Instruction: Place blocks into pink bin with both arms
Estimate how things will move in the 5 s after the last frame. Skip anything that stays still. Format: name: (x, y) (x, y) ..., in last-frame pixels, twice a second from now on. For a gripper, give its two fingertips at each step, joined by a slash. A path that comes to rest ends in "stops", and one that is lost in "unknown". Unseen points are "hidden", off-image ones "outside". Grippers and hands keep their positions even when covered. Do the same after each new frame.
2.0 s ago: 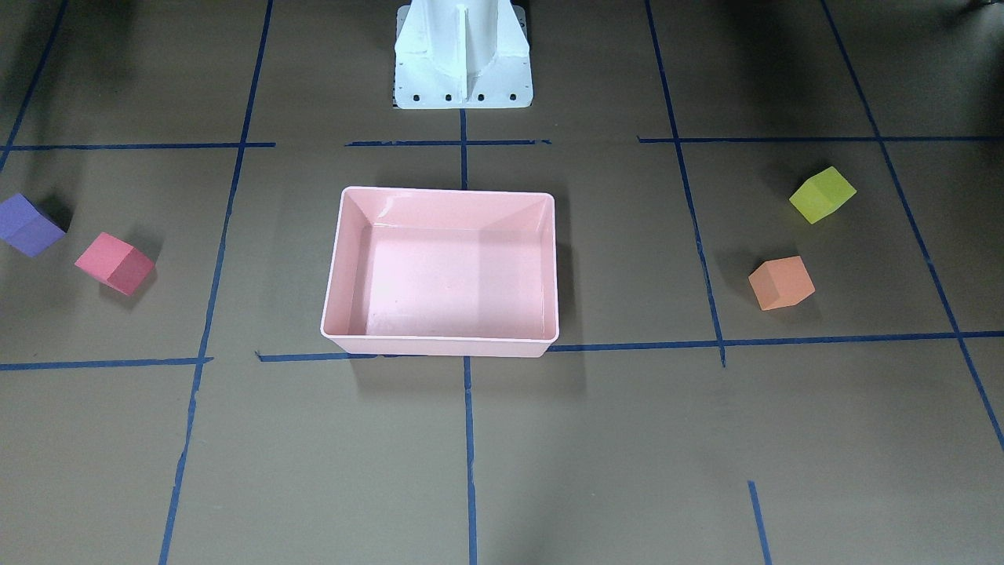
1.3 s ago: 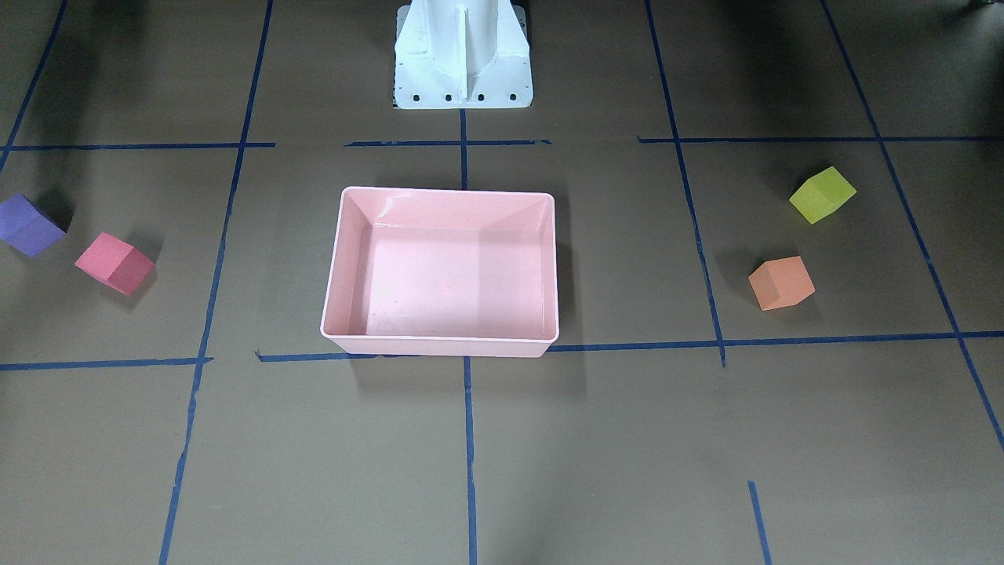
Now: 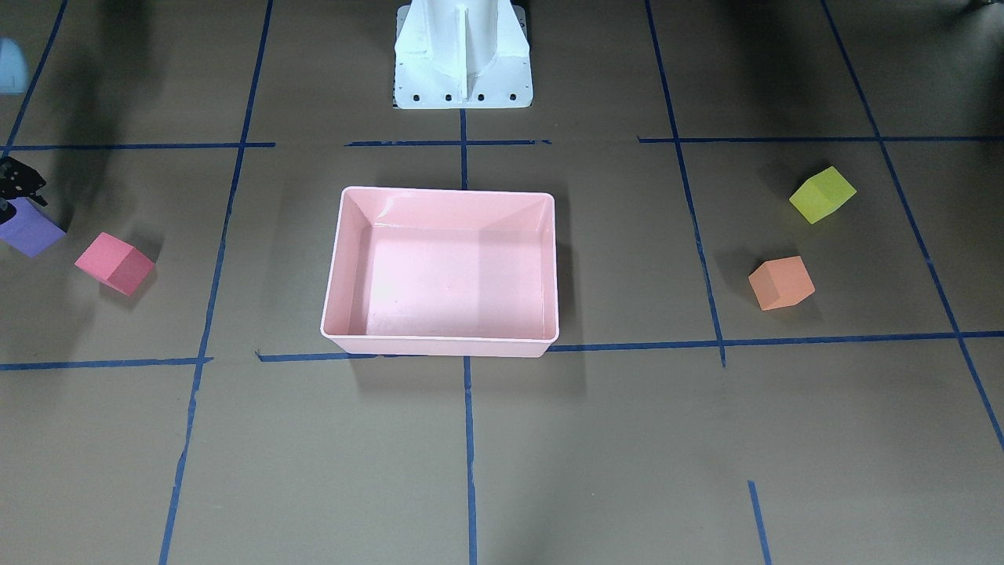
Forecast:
purple block: (25, 226) (40, 228) (56, 231) (102, 228) (209, 215) (297, 221) (376, 237) stops
robot's left gripper: outside outside outside outside outside outside outside outside outside/(964, 201) (945, 223)/(893, 217) (856, 241)/(808, 244)
robot's right gripper: (38, 202)/outside (36, 209)/outside (50, 206)/(16, 228) (95, 213)/(57, 231) (202, 205)/(159, 213) (354, 190)/(314, 188) (405, 194)/(346, 181) (380, 207)/(316, 197) (259, 238)/(186, 241) (66, 247)/outside outside

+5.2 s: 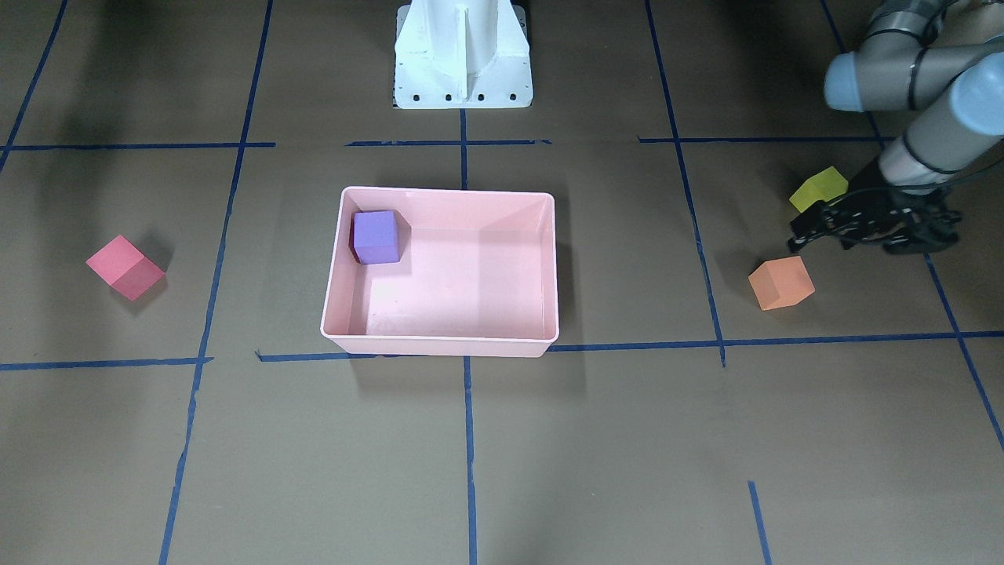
orange block: (781, 282) (781, 282) (773, 283) (760, 284) (718, 276) (619, 252) (519, 228) (480, 229) (471, 242) (461, 256) (461, 256)
robot's left gripper: (834, 248)/(785, 251) (805, 265)/(757, 270) (800, 277)/(752, 282) (782, 282)/(751, 285) (740, 278)/(706, 279) (613, 235)/(574, 238) (495, 214)/(454, 219) (514, 206)/(454, 210) (547, 203)/(488, 204) stops
robot's right gripper: outside outside outside outside outside outside outside outside (63, 216)/(6, 255) (108, 220)/(58, 260) (129, 232)/(82, 272)

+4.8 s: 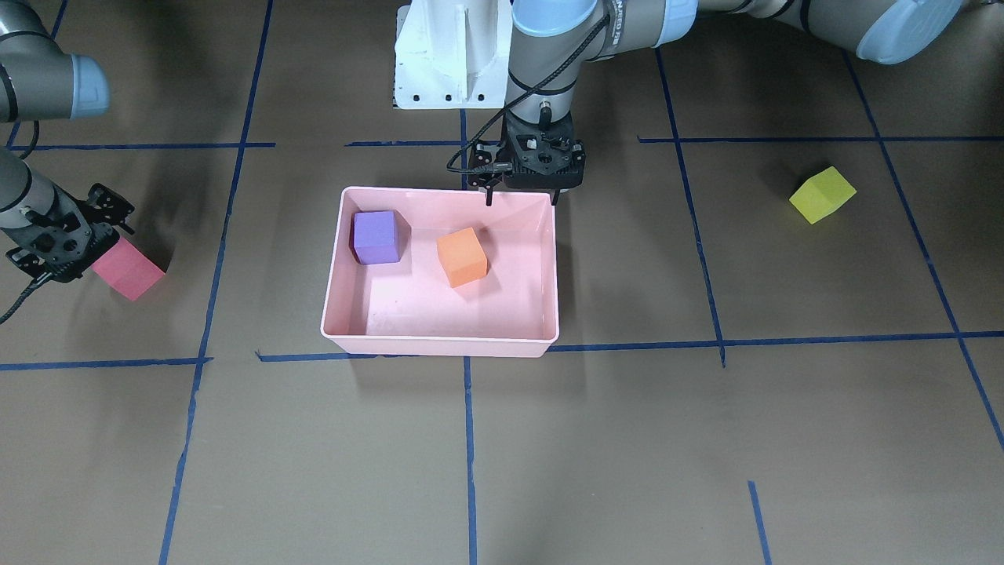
pink-red block: (125, 268) (125, 268) (168, 267) (210, 266) (249, 262) (308, 270) (367, 277) (406, 282) stops
robot's left gripper: (549, 204)/(490, 204) (549, 204)/(490, 204) (550, 205)/(490, 205) (581, 219)/(521, 215) (699, 236)/(638, 220) (828, 238)/(766, 214) (862, 201)/(802, 179) (884, 173)/(826, 152) (896, 191)/(841, 166) (897, 208)/(847, 178) (868, 203)/(826, 169)
robot's right gripper: (126, 230)/(78, 270) (144, 236)/(100, 275) (159, 249)/(126, 276) (201, 254)/(165, 276) (287, 242)/(246, 255) (381, 227)/(338, 231) (438, 228)/(376, 226) (416, 231)/(352, 230) (366, 224)/(300, 228) (344, 223)/(278, 228) (339, 223)/(273, 228)

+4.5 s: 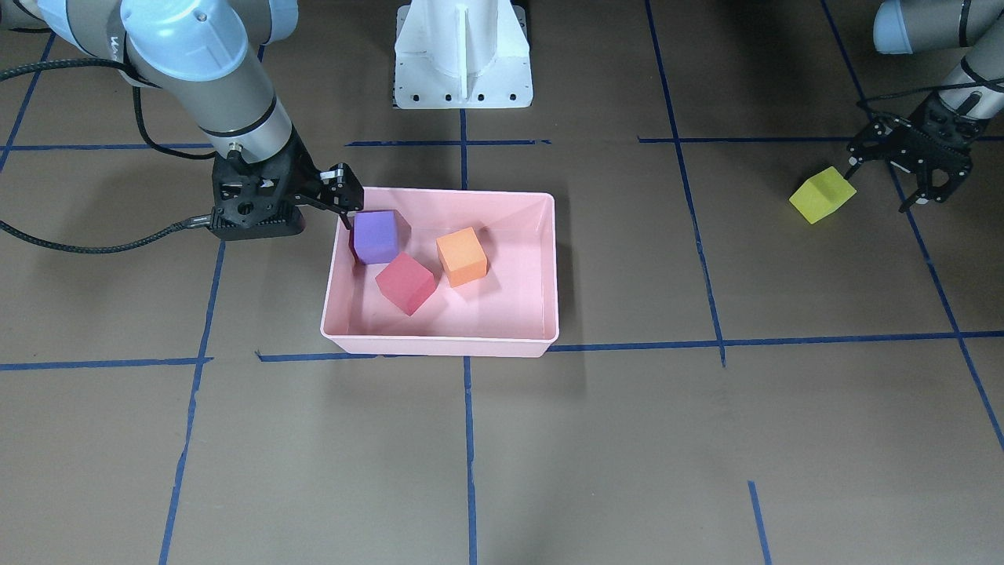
yellow block: (822, 195) (822, 195) (822, 195) (817, 194) (811, 193) (803, 195) (797, 198) hidden hidden hidden (491, 295)
robot's left gripper: (897, 208)/(847, 178) (868, 203)/(826, 169) (854, 204)/(814, 170) (840, 213)/(803, 180) (825, 212)/(796, 186) (811, 207)/(786, 186) (772, 216)/(739, 197) (622, 217)/(584, 207) (511, 246)/(473, 240) (520, 251)/(455, 242) (590, 252)/(525, 242)
robot's right gripper: (344, 223)/(278, 228) (339, 223)/(273, 228) (336, 223)/(270, 229) (335, 224)/(269, 229) (335, 224)/(269, 229) (314, 226)/(247, 235) (232, 242)/(160, 260) (82, 241)/(6, 271) outside outside outside

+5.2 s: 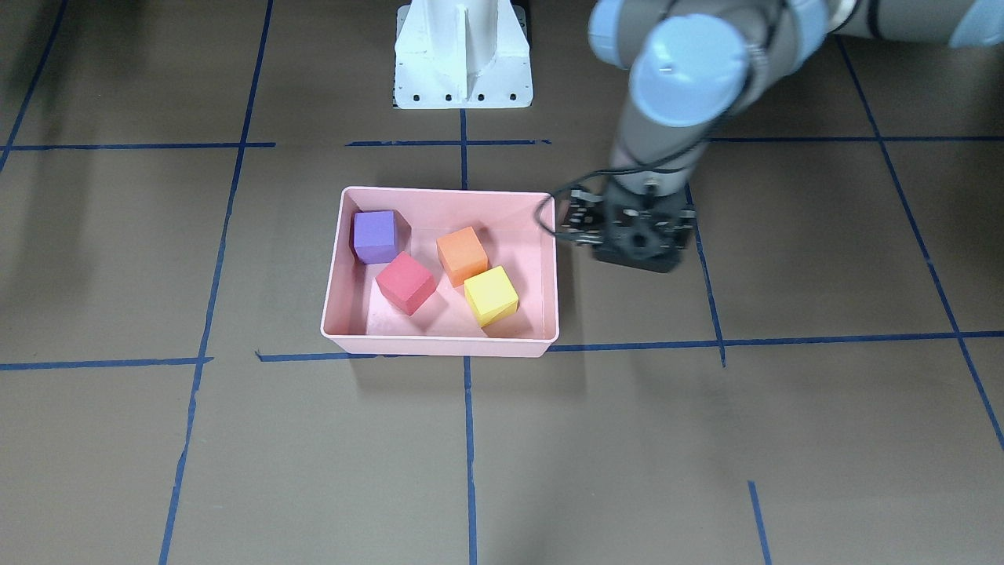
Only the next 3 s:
robot's left gripper: (639, 255)/(574, 243) (864, 262)/(794, 242) outside/(982, 191) outside outside outside outside

